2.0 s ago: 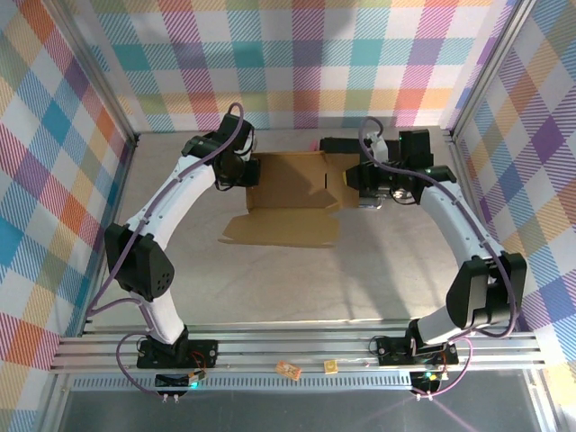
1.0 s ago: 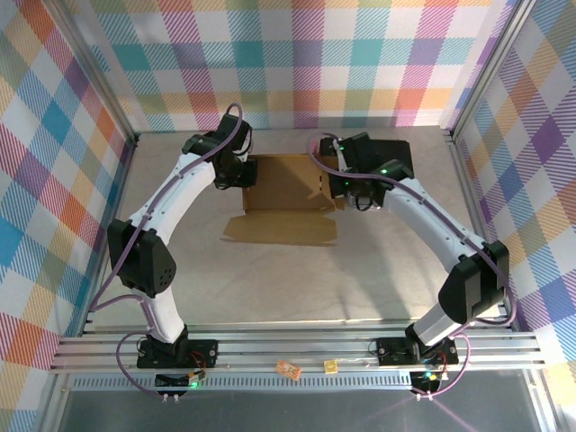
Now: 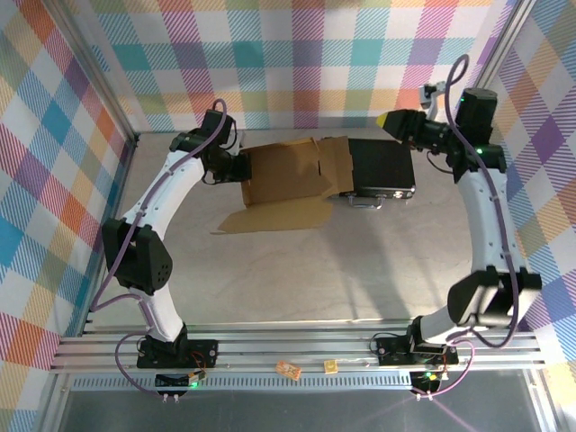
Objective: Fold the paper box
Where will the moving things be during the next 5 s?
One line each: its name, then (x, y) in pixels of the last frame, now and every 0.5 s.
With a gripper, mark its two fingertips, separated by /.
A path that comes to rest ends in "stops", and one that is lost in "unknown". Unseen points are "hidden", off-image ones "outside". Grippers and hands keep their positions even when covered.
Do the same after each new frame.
robot's right gripper: (377, 122)/(381, 126) (352, 167)/(352, 169) (343, 168)/(342, 171) (337, 168)/(337, 171) (324, 170)/(324, 173) (318, 168)/(321, 171) (323, 174)/(328, 174) (324, 172)/(333, 171) (316, 172)/(324, 172) (311, 170)/(319, 169) (312, 171)/(315, 170)

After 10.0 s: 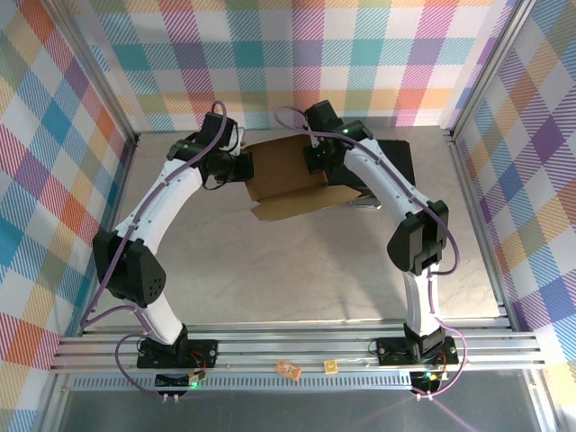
brown cardboard box: (292, 177) (294, 184) (300, 181) (304, 181) (305, 185) stops
robot's left gripper: (250, 173)/(252, 173) (249, 173)/(251, 173) (255, 173)/(256, 172) (259, 171)/(261, 171) (259, 172)/(261, 172) (259, 175)/(260, 175) (256, 171)/(258, 171) (259, 170)/(260, 170) stops
robot's right gripper: (318, 161)/(318, 161) (323, 159)/(323, 159) (327, 158)/(327, 158) (323, 154)/(330, 153) (327, 157)/(330, 156) (331, 156)/(332, 155) (321, 158)/(335, 153) (319, 167)/(336, 164) (332, 169)/(337, 168) (320, 165)/(340, 161) (330, 165)/(346, 166)

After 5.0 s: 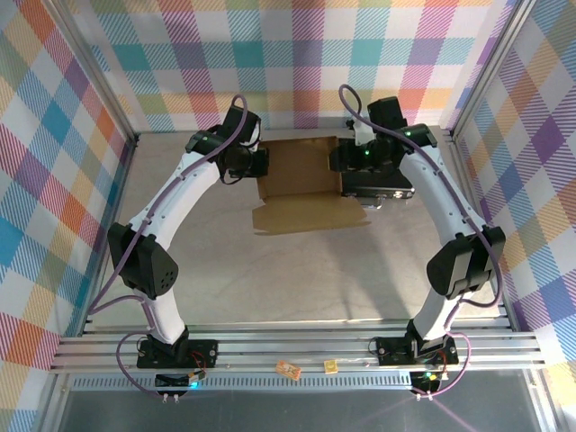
brown cardboard box: (305, 186) (305, 186) (304, 185) (304, 185) (301, 186) (281, 189) (272, 185) (270, 180) (274, 178) (281, 166) (287, 161)
robot's left gripper: (262, 169)/(263, 169) (262, 169)/(263, 169) (261, 171)/(262, 171) (260, 171)/(262, 171) (256, 170)/(258, 170) (232, 190)/(234, 189) (231, 199)/(233, 198) (231, 196)/(232, 195) (232, 199)/(238, 194) (231, 199)/(247, 185) (243, 173)/(260, 164)
robot's right gripper: (330, 165)/(346, 166) (334, 166)/(339, 166) (335, 166)/(335, 166) (336, 165)/(336, 165) (334, 159)/(358, 161) (358, 187)/(371, 206) (310, 189)/(324, 210) (299, 183)/(315, 200) (305, 186)/(305, 186) (313, 176)/(313, 176) (334, 160)/(334, 160)

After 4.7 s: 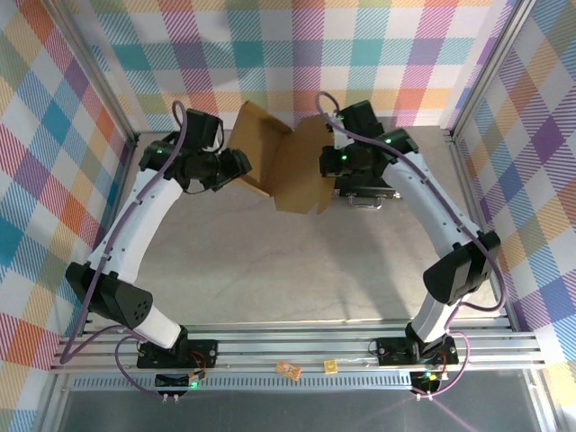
brown cardboard box: (284, 158) (290, 163) (287, 160) (291, 169) (281, 177) (277, 194) (282, 212) (284, 207) (289, 210) stops
robot's left gripper: (231, 178)/(246, 169) (251, 192)/(268, 179) (245, 196)/(257, 173) (250, 186)/(259, 161) (250, 132)/(265, 126) (258, 147)/(274, 157) (267, 150)/(280, 163) (274, 159)/(279, 165) (279, 171)/(281, 173) (285, 178)/(285, 178) (289, 175)/(289, 176)
robot's right gripper: (321, 169)/(322, 169) (330, 161)/(330, 161) (317, 170)/(317, 170) (326, 166)/(326, 166) (311, 179)/(311, 179) (313, 190)/(314, 190) (315, 200)/(315, 200) (317, 194)/(317, 193) (321, 195)/(321, 194) stops

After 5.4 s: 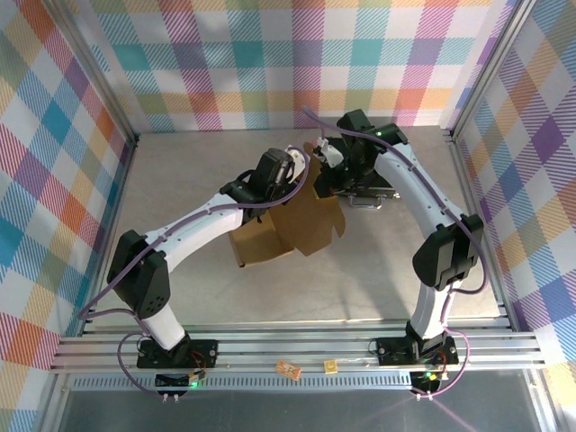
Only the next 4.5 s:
brown cardboard box: (287, 208) (284, 203) (281, 199) (270, 204) (258, 213) (257, 214) (257, 213) (259, 214) (263, 215) (267, 217)
robot's left gripper: (288, 174)/(288, 174) (281, 175)/(282, 175) (258, 172)/(259, 173) (229, 186)/(229, 186) (228, 191)/(228, 191) (228, 190)/(229, 190) (230, 191)/(230, 191) (229, 191)/(229, 191) (232, 193)/(233, 193) (241, 194)/(242, 194)
robot's right gripper: (315, 196)/(316, 196) (335, 156)/(349, 152) (339, 196)/(355, 191) (314, 190)/(325, 189) (305, 211)/(315, 211) (292, 214)/(301, 213) (299, 215)/(310, 215) (291, 208)/(292, 208) (296, 201)/(297, 201) (307, 201)/(307, 201)

